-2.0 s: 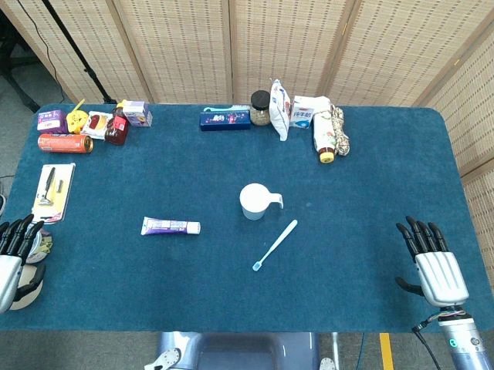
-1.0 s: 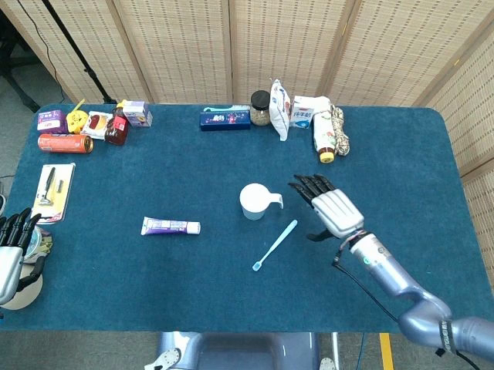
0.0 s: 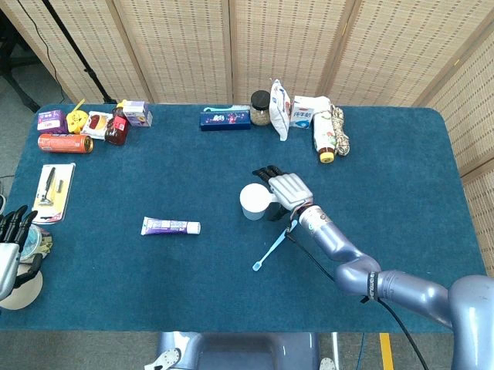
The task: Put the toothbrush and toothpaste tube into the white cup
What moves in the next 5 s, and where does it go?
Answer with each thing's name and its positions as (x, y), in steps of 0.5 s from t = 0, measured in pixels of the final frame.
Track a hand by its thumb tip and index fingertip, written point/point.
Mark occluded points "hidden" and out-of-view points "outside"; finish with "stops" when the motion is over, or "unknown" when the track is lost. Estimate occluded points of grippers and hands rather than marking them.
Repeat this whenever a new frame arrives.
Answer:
white cup with handle: (257, 201) (247, 211) (240, 229) (231, 247) (224, 252) stops
right robot hand: (271, 219)/(253, 173) (259, 226)/(243, 188) (252, 243)/(234, 210) (243, 260)/(222, 228) (236, 265)/(213, 232) (232, 265)/(207, 232) (231, 266)/(204, 232) (254, 242)/(227, 207) (300, 227)/(278, 197) (301, 236)/(283, 214) (297, 240)/(277, 218)

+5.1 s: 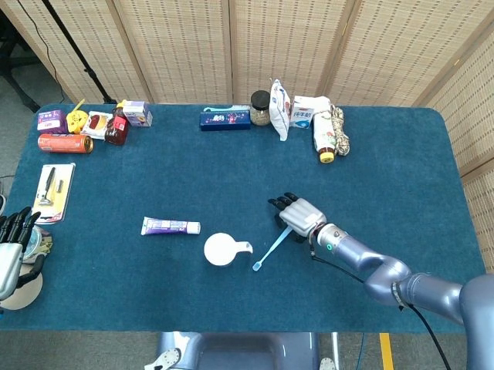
light blue toothbrush: (276, 245) (276, 245) (276, 245) (276, 245) (275, 245) (275, 243) (276, 239) (283, 223) (293, 201) (274, 224) (247, 234)
right robot hand: (296, 240)/(276, 217) (291, 235)/(275, 216) (293, 238)/(275, 215) (291, 238)/(275, 217) (290, 236)/(277, 219) (289, 236)/(278, 221) (292, 234)/(281, 217) (300, 220)/(290, 203) (310, 199)/(304, 185) (294, 217)/(285, 203) (262, 222)/(252, 210)

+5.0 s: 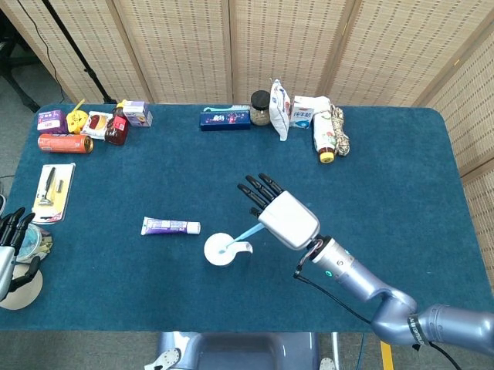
light blue toothbrush: (247, 234) (242, 228) (238, 238) (235, 247) stops
left robot hand: (37, 256)/(34, 214) (36, 255)/(33, 213) (36, 255)/(33, 212) (37, 255)/(34, 212) (39, 255)/(37, 212) (52, 252)/(54, 210) (94, 251)/(106, 204) (137, 249)/(155, 200) (173, 244)/(194, 199) (183, 239)/(204, 196) (185, 234)/(200, 207)
right robot hand: (262, 222)/(252, 210) (253, 224)/(244, 210) (248, 237)/(239, 224) (244, 242)/(232, 227) (264, 229)/(240, 201) (337, 208)/(316, 162) (388, 239)/(387, 187) (396, 261)/(401, 209) (399, 263)/(405, 210) stops

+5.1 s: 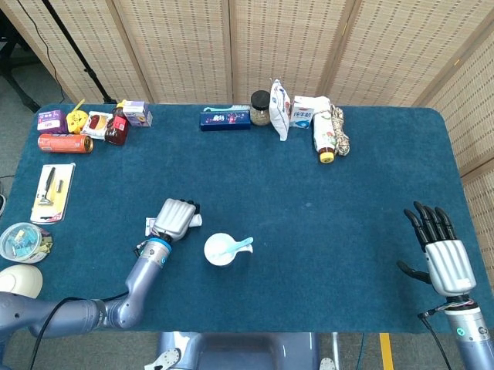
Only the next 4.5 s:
purple toothpaste tube: (174, 224) (170, 214) (171, 213) (179, 214) (181, 215) (185, 220) (192, 229) (201, 240) (208, 244) (220, 243)
left robot hand: (185, 233)/(198, 210) (178, 225)/(190, 203) (177, 223)/(186, 203) (177, 219)/(182, 207) (179, 221)/(183, 209) (182, 227)/(188, 214) (191, 238)/(197, 225) (200, 247)/(207, 235) (208, 247)/(215, 234) (213, 244)/(227, 223)

